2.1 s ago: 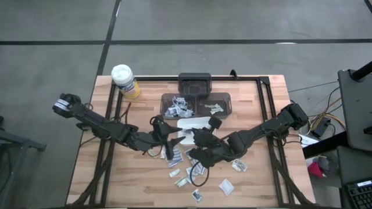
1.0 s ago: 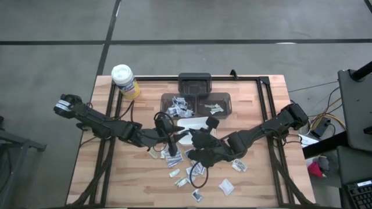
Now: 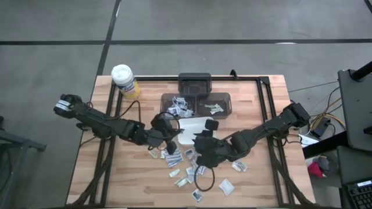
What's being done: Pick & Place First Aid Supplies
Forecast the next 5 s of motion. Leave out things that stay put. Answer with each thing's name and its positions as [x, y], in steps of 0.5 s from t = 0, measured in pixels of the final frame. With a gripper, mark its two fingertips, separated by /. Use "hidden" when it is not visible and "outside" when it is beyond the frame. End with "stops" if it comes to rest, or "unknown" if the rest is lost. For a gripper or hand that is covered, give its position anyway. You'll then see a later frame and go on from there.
small blue and white packet: [182, 130] [180, 126] [180, 125] [178, 116] [178, 106] [183, 103] [188, 104] stops
robot's left gripper: [181, 131]/[181, 131] [178, 127]/[178, 127] [179, 126]/[179, 127] [180, 116]/[180, 116] [178, 102]/[178, 102] [181, 104]/[181, 104] [187, 104]/[187, 104] [185, 104]/[185, 105] [178, 100]/[181, 104] [172, 109]/[176, 113] [170, 134]/[174, 140]
robot's right gripper: [193, 138]/[195, 134] [218, 146]/[218, 142] [225, 148]/[224, 146] [233, 138]/[233, 136] [243, 130]/[242, 128] [248, 127]/[248, 124] [247, 121]/[246, 119] stops

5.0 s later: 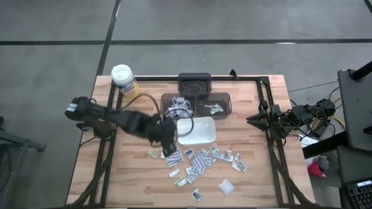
robot's left gripper: [170, 134]/[174, 140] [175, 147]/[177, 153] [163, 140]/[164, 146] [152, 136]/[152, 142] [149, 139]/[148, 145] [148, 141]/[147, 148] stops
robot's right gripper: [247, 121]/[246, 119] [241, 132]/[240, 130] [230, 152]/[229, 150] [216, 171]/[216, 169] [205, 194]/[206, 192] [198, 203]/[199, 202] [197, 198]/[198, 196] [198, 199]/[199, 197] [198, 197]/[200, 195] [199, 196]/[202, 193] [203, 193]/[205, 191]

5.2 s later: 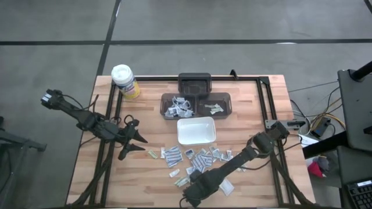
robot's right gripper: [205, 192]/[206, 191] [211, 188]/[211, 188] [206, 182]/[206, 182] [210, 190]/[212, 188] [211, 188]/[215, 184] [211, 189]/[214, 185] [211, 189]/[214, 185] [210, 189]/[214, 185] [212, 187]/[215, 183] [214, 186]/[214, 185] [205, 176]/[205, 176]

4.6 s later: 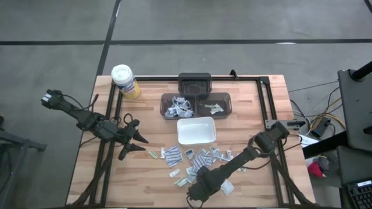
small blue and white packet: hidden hidden hidden hidden [164, 127] [162, 126] [162, 125] [163, 125] [164, 121] [169, 114] [177, 107]
robot's left gripper: [148, 143]/[146, 150] [149, 143]/[147, 149] [152, 143]/[150, 150] [157, 130]/[156, 137] [161, 126]/[162, 133] [162, 122]/[163, 129] [163, 125]/[163, 126] [163, 125]/[163, 125] [164, 123]/[164, 123] [171, 112]/[171, 112] [181, 107]/[181, 107]
robot's right gripper: [215, 184]/[215, 184] [198, 170]/[198, 170] [174, 145]/[174, 145] [172, 129]/[172, 129] [169, 126]/[169, 126] [168, 125]/[168, 125] [166, 125]/[166, 125] [166, 131]/[168, 129] [190, 133]/[193, 130] [196, 129]/[197, 126] [216, 121]/[217, 119]

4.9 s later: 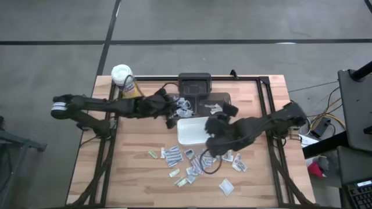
small blue and white packet: [176, 108] [181, 105] [181, 102] [180, 102] hidden hidden hidden hidden [176, 103] stops
robot's left gripper: [180, 107]/[180, 107] [182, 104]/[182, 104] [180, 101]/[180, 101] [178, 101]/[178, 101] [176, 102]/[176, 102] [176, 106]/[176, 106] [173, 103]/[177, 105] [169, 96]/[174, 98] [170, 107]/[173, 110] [171, 133]/[174, 137] [170, 158]/[174, 162]
robot's right gripper: [212, 121]/[214, 119] [226, 118]/[227, 117] [235, 118]/[236, 116] [239, 124]/[239, 122] [238, 124]/[238, 123] [238, 125]/[238, 123] [238, 125]/[238, 123] [238, 125]/[238, 123] [238, 124]/[238, 123] [237, 126]/[237, 125] [242, 125]/[242, 123]

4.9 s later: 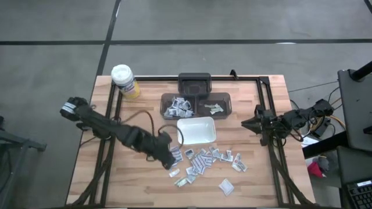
robot's left gripper: [169, 153]/[173, 158] [178, 161]/[182, 166] [187, 168]/[190, 174] [184, 165]/[187, 171] [184, 163]/[188, 168] [186, 163]/[189, 169] [186, 164]/[190, 170] [188, 167]/[191, 173] [183, 165]/[187, 170] stops

